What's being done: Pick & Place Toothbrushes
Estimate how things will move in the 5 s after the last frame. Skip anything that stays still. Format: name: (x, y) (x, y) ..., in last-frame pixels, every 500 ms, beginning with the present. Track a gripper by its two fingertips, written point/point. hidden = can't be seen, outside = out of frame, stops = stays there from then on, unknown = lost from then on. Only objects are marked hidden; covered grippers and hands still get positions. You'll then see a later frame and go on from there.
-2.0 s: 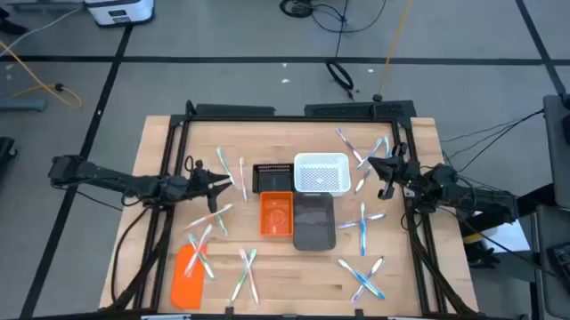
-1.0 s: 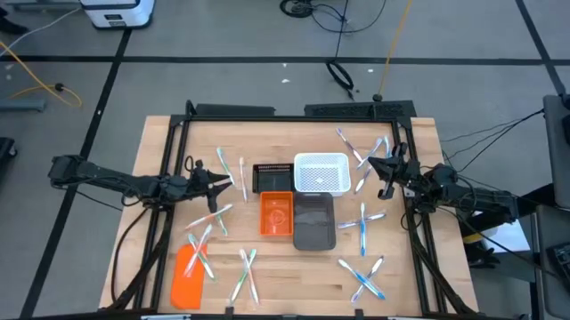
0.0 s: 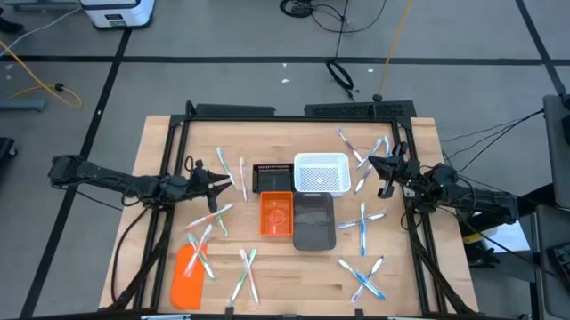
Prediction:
robot's left gripper: (230, 177)/(232, 183) (230, 177)/(232, 183) (228, 171)/(231, 176) (228, 169)/(231, 175) (227, 163)/(230, 168) (226, 160)/(229, 166) stops
robot's right gripper: (365, 162)/(365, 161) (365, 162)/(365, 161) (366, 161)/(366, 161) (367, 160)/(367, 160) (368, 160)/(368, 159) (369, 157)/(369, 157) (384, 151)/(384, 150) (358, 139)/(360, 134) (358, 130)/(367, 124) (361, 148)/(367, 141) (361, 166)/(364, 158)

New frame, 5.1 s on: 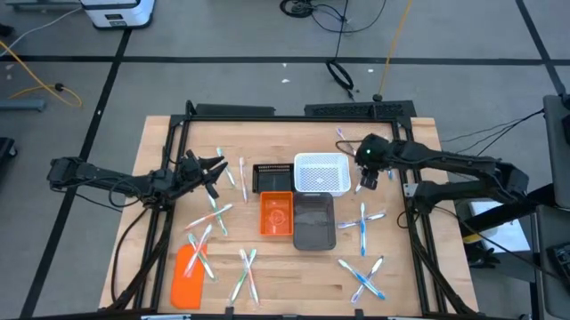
blue toothbrush: (370, 153) (370, 153) hidden hidden hidden hidden hidden (321, 156) (316, 163) (314, 167) (312, 169)
robot's left gripper: (224, 158)/(228, 163) (224, 158)/(228, 163) (225, 158)/(228, 163) (224, 158)/(228, 163) (224, 158)/(228, 163) (225, 159)/(228, 164) (234, 159)/(237, 165) (269, 162)/(272, 169) (297, 166)/(300, 174) (308, 165)/(311, 173) (310, 168)/(312, 176)
robot's right gripper: (361, 168)/(364, 160) (360, 170)/(361, 162) (359, 172)/(360, 164) (360, 165)/(360, 165) (362, 154)/(362, 154) (353, 135)/(353, 135) (337, 135)/(337, 135) (321, 153)/(321, 153) (320, 161)/(320, 161) (317, 165)/(317, 165) (314, 168)/(314, 168)

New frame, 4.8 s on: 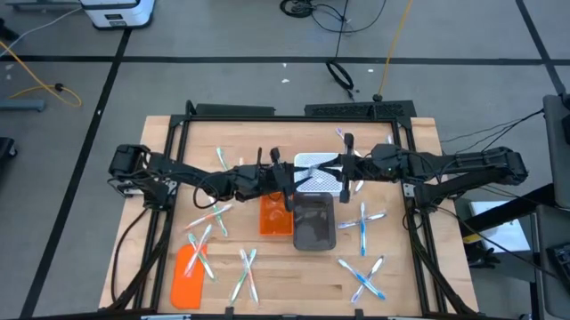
blue toothbrush: (313, 169) (311, 171) (308, 171) (297, 175) (286, 187) (283, 199) (281, 211) (287, 217) (286, 221) stops
robot's left gripper: (310, 168)/(312, 176) (311, 168)/(313, 175) (312, 172)/(312, 172) (298, 172)/(298, 172) (288, 190)/(288, 191) (284, 207)/(284, 208) (282, 208)/(282, 209) (282, 204)/(281, 212) (282, 204)/(281, 213) (264, 190)/(266, 199) (240, 173)/(246, 177)

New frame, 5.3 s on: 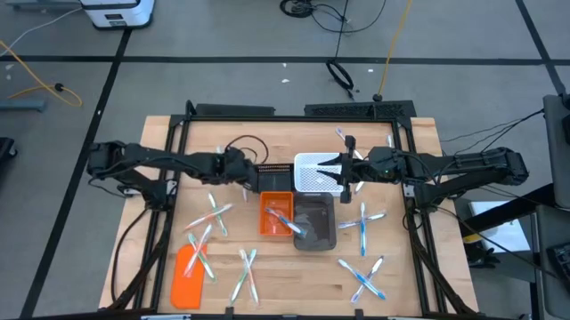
pink toothbrush: (243, 180) (243, 180) (241, 178) (238, 179) (241, 175) (252, 170) (277, 175) (291, 181) (292, 180) stops
robot's left gripper: (238, 168)/(245, 172) (237, 169)/(244, 172) (243, 172)/(249, 175) (245, 173)/(246, 173) (243, 163)/(243, 164) (264, 160)/(264, 160) (282, 168)/(282, 168) (295, 176)/(295, 176) stops
robot's right gripper: (318, 170)/(318, 165) (318, 170)/(318, 165) (318, 170)/(318, 165) (318, 170)/(318, 165) (318, 170)/(318, 165) (318, 170)/(318, 165) (316, 172)/(317, 167) (306, 172)/(306, 167) (298, 176)/(298, 170) (299, 178)/(299, 173) (294, 178)/(294, 173)

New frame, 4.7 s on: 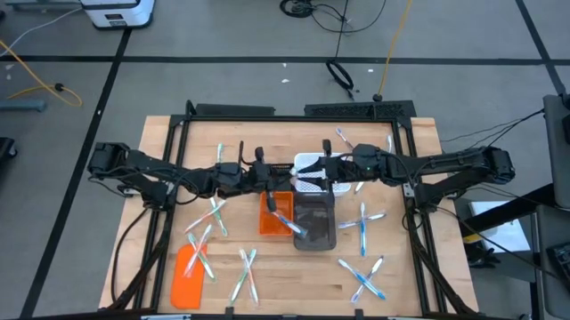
pink toothbrush: (291, 176) (290, 176) (290, 176) (289, 176) (289, 176) (291, 176) (293, 177) (292, 178) (293, 179) (297, 181) (309, 188)

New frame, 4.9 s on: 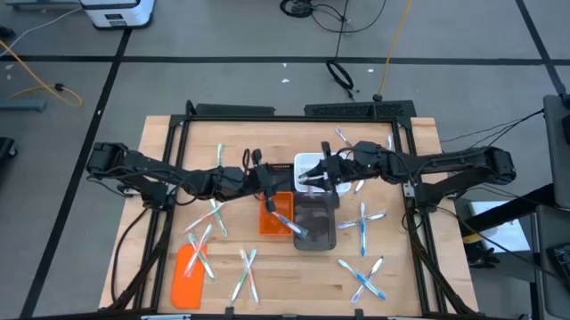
pink toothbrush: (307, 185) (314, 203) (320, 217) (322, 220) (322, 220) (313, 223) stops
robot's right gripper: (300, 182)/(300, 179) (304, 199)/(304, 197) (309, 208)/(309, 206) (313, 209)/(313, 206) (314, 211)/(314, 206) (315, 214)/(314, 204) (327, 212)/(326, 203) (348, 220)/(347, 211) (352, 227)/(351, 218) stops

